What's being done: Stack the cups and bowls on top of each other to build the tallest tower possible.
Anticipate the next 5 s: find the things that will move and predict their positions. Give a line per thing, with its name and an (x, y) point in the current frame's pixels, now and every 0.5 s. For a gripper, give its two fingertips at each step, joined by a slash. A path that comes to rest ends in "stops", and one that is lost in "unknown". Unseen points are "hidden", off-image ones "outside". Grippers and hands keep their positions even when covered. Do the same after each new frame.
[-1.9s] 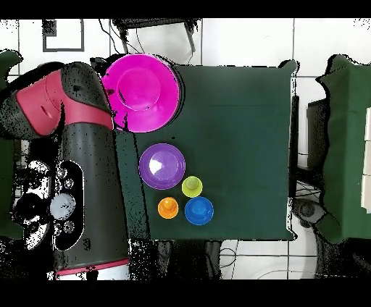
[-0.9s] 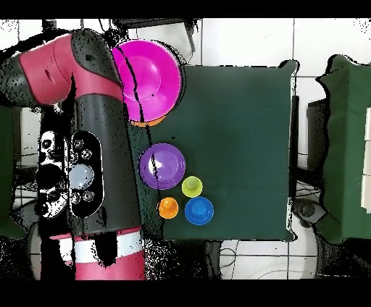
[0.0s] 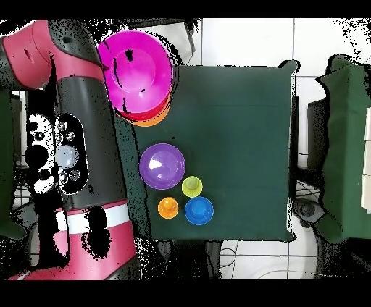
pink bowl: (133, 72) (135, 70) (137, 73) (139, 79) (139, 81) (139, 81) (140, 80) (140, 77) (141, 78) (143, 82) (142, 82)
gripper: (103, 67)/(103, 67) (105, 67)/(105, 67) (108, 72)/(108, 72) (110, 77)/(110, 77) (111, 79)/(111, 79) (112, 79)/(112, 79) (111, 76)/(111, 76) (113, 73)/(113, 73) (114, 75)/(114, 75) (116, 80)/(116, 80) (116, 83)/(116, 83)

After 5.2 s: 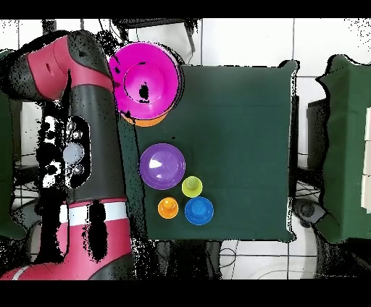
pink bowl: (142, 81) (140, 81) (141, 83) (142, 87) (145, 96) (143, 105) (140, 106) (137, 91) (135, 77) (132, 73) (128, 71)
gripper: (115, 84)/(115, 84) (114, 89)/(114, 89) (115, 93)/(115, 93) (116, 98)/(116, 98) (118, 104)/(118, 104) (116, 105)/(116, 105) (115, 105)/(115, 105) (111, 93)/(111, 93) (108, 85)/(108, 85) (108, 83)/(108, 83) (106, 83)/(113, 82)

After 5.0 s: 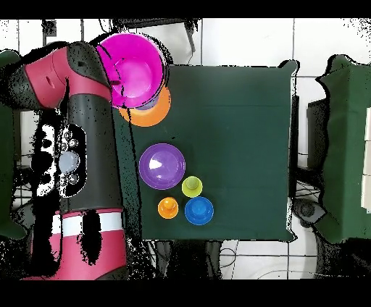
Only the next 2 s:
pink bowl: (128, 71) (117, 54) (118, 54) (126, 57) (126, 64)
red bowl: hidden (119, 61) (121, 61) (127, 63) (128, 69)
green cup: hidden (131, 78) (135, 79) (145, 89) (149, 93)
gripper: (104, 84)/(116, 82) (106, 84)/(117, 82) (107, 84)/(119, 82) (109, 84)/(121, 82) (115, 98)/(127, 96)

